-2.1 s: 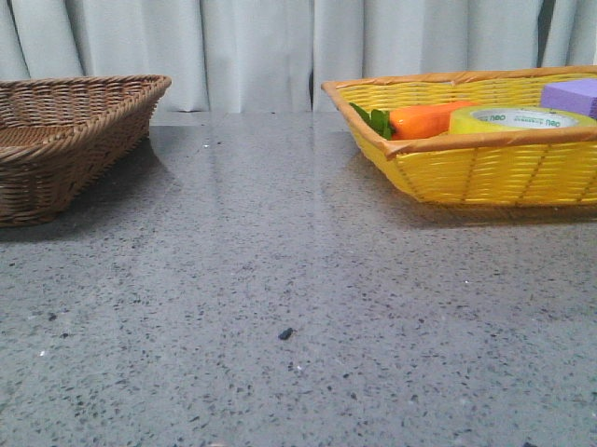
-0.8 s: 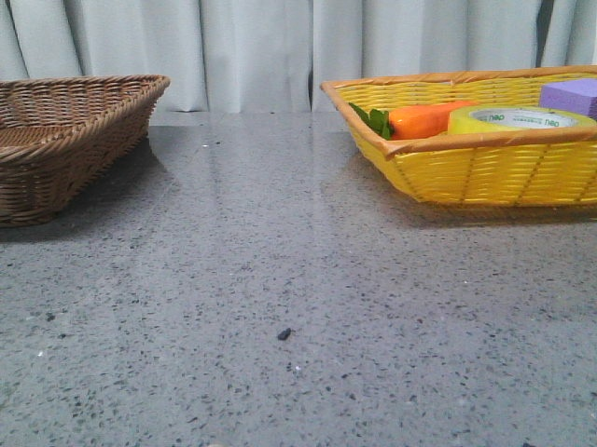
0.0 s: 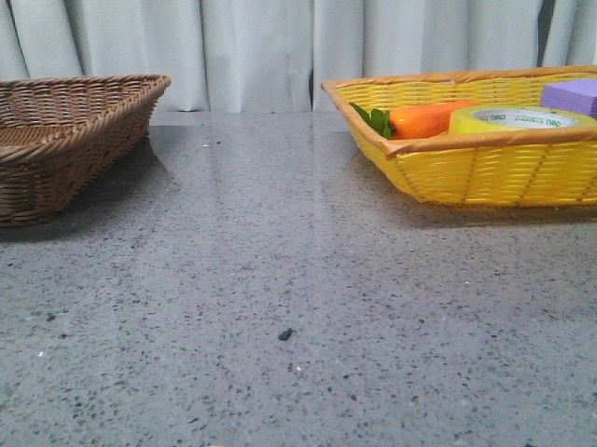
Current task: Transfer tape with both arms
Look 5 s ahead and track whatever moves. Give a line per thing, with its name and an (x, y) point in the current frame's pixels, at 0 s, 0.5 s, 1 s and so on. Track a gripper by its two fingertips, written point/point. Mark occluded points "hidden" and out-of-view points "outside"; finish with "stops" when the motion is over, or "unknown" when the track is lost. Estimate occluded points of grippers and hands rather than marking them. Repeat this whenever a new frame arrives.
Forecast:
yellow tape roll: (523, 151) (523, 151) (523, 151) (523, 151) (523, 151) (530, 151) (541, 151) (424, 133) (307, 115) (235, 126) (230, 181)
right gripper: outside outside outside outside (506, 30)/(571, 38) (451, 149)/(503, 148) (465, 167)/(491, 166) (347, 150)/(376, 147) (229, 134)/(261, 129) (160, 145)/(196, 138) (167, 197)/(204, 188)

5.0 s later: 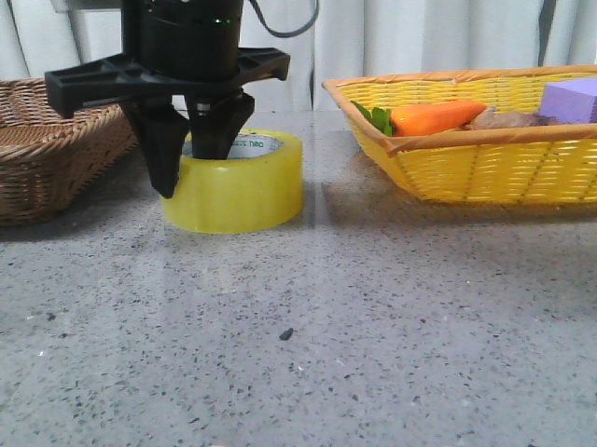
yellow tape roll: (230, 181) (230, 181) (230, 181) (230, 181) (227, 145) (132, 34) (15, 73) (17, 135) (18, 141) (18, 147) (19, 148)
left gripper: outside outside outside (264, 193)/(316, 198) (267, 156)/(293, 161) (158, 42)/(183, 44) (18, 87)/(45, 90) (28, 148)/(57, 150) outside outside outside

